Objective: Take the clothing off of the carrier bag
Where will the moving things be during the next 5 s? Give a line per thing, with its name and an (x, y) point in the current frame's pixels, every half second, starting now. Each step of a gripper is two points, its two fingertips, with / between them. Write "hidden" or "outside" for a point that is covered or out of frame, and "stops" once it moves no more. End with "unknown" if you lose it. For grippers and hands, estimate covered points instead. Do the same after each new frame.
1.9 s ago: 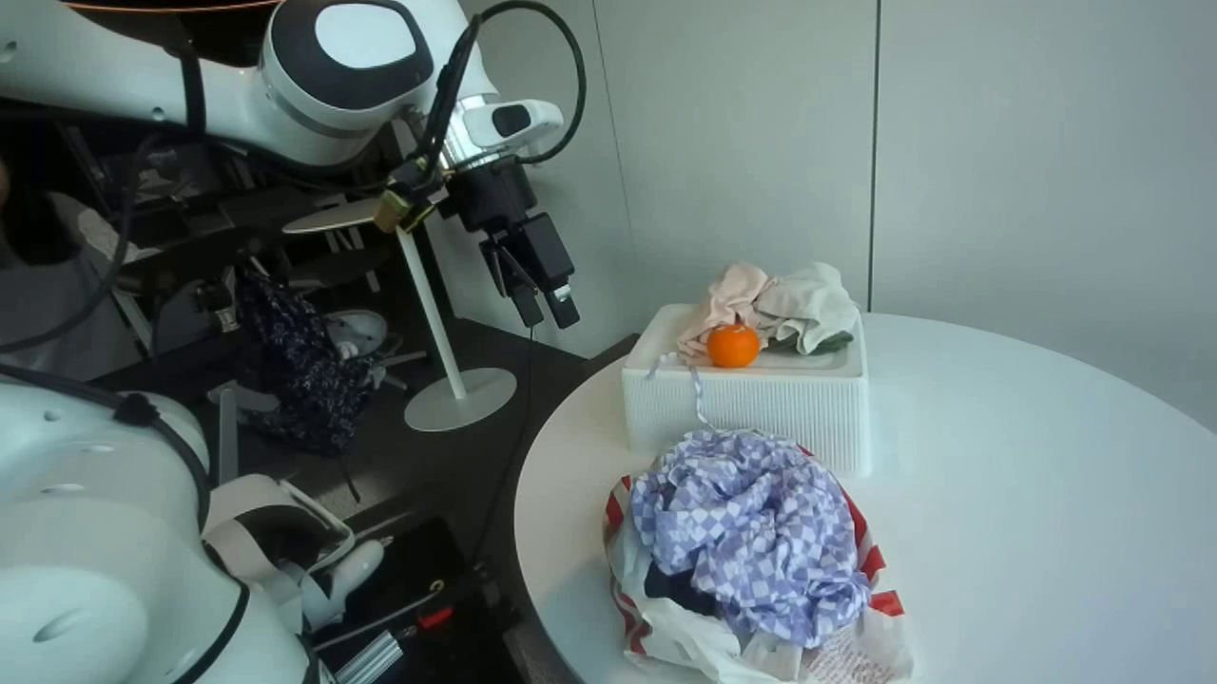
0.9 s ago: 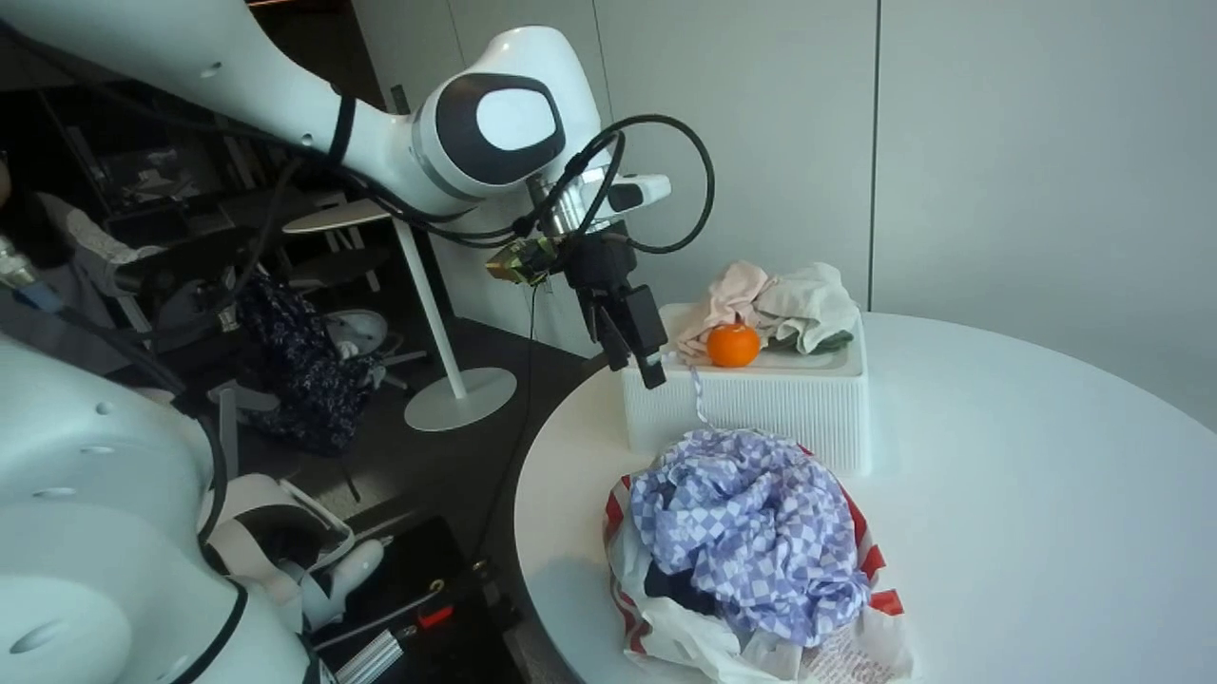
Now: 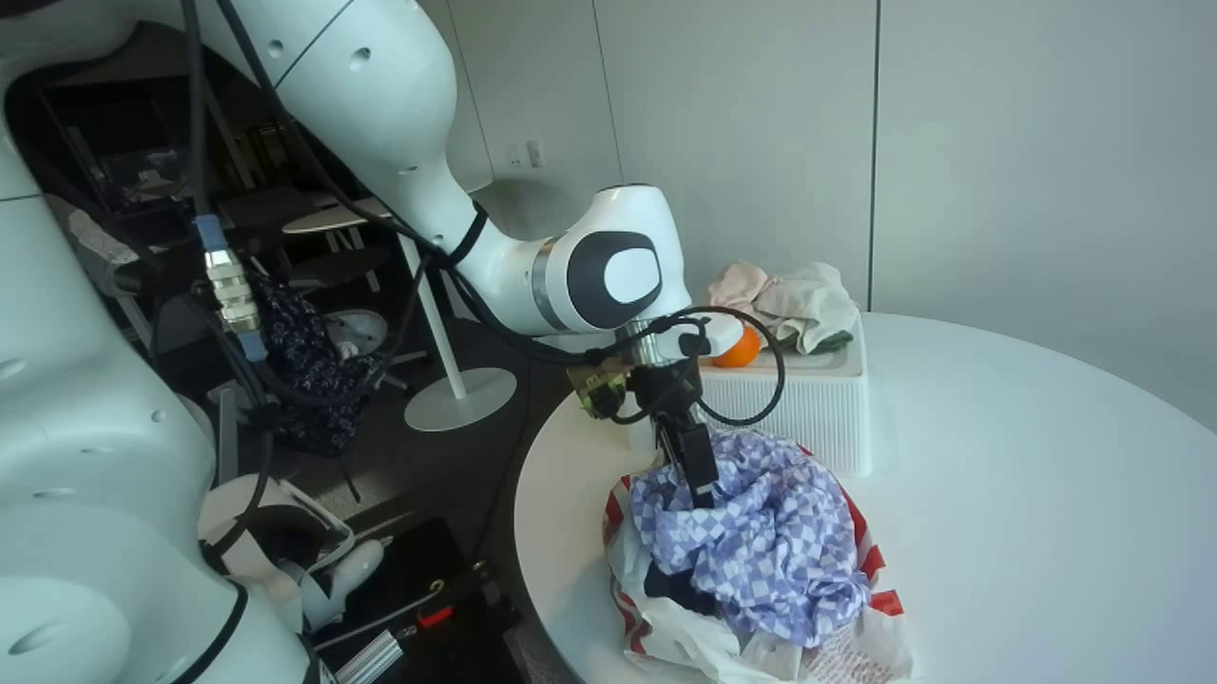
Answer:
purple checkered garment: (753, 530) (756, 533) (758, 533) (767, 507) (780, 465) (767, 328) (694, 178) (677, 155) (711, 198) (731, 228) (739, 262)
gripper: (706, 510)/(679, 477) (739, 526)/(715, 494) (743, 515)/(733, 504) (750, 499)/(748, 497) (788, 377)/(786, 375) (761, 158)/(759, 159) outside outside (686, 51)/(685, 55) (726, 107)/(724, 111) (744, 183)/(741, 185)

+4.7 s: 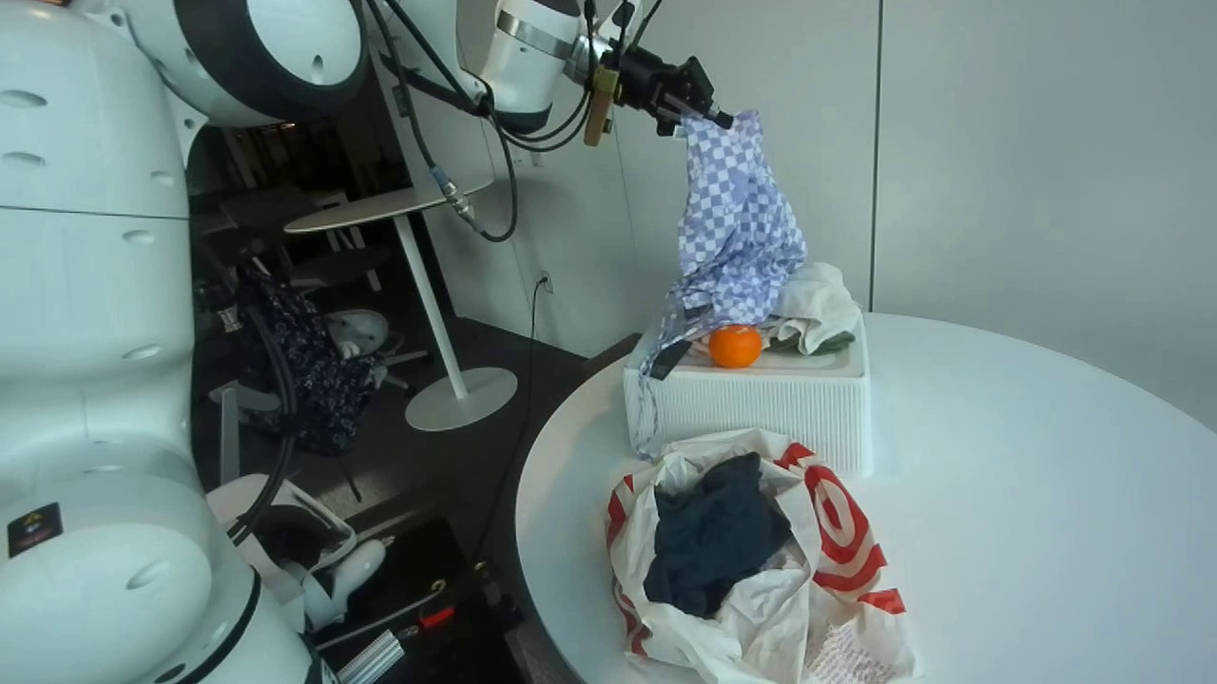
purple checkered garment: (734, 236) (741, 275) (742, 285) (742, 293) stops
dark navy garment: (715, 536) (715, 536) (715, 536) (715, 536) (715, 536) (715, 536) (715, 536) (714, 539) (712, 544) (711, 544) (733, 512)
white and red plastic bag: (753, 566) (753, 566) (753, 566) (753, 566) (753, 566) (753, 566) (753, 566) (753, 569) (753, 574) (753, 576) (778, 575)
gripper: (730, 124)/(728, 128) (753, 213)/(750, 215) (748, 261)/(731, 267) (736, 189)/(695, 201) (770, 251)/(723, 259) (733, 434)/(692, 416) (741, 491)/(702, 461) (753, 525)/(715, 490) (735, 525)/(715, 504) (724, 516)/(721, 512) (743, 477)/(739, 473)

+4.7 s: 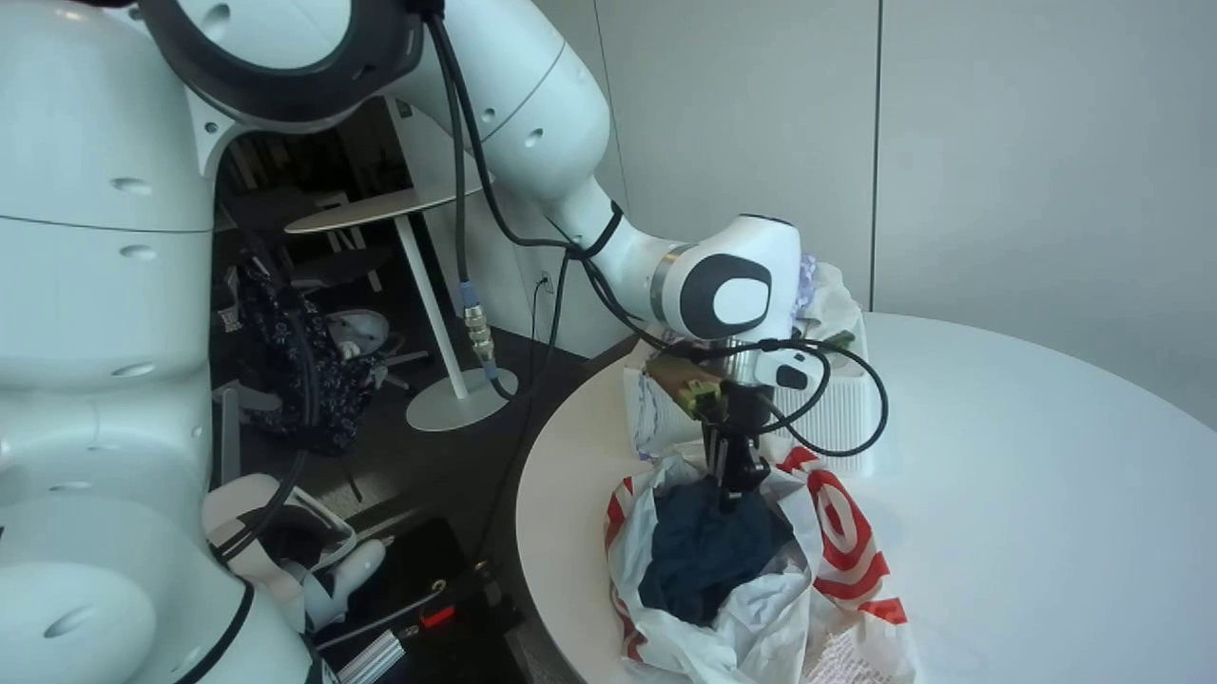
dark navy garment: (711, 543) (743, 497) (787, 384) (718, 181) (625, 54) (639, 70) (742, 161) (761, 210) (761, 232) (759, 252) (757, 272)
white and red plastic bag: (753, 576) (790, 574) (837, 566) stops
gripper: (725, 514)/(722, 510) (763, 439)/(759, 436) (783, 270)/(778, 270) (688, 45)/(686, 50) outside outside (720, 64)/(718, 69) (756, 141)/(753, 145) (758, 237)/(754, 240) (751, 272)/(737, 278) (727, 199)/(687, 220)

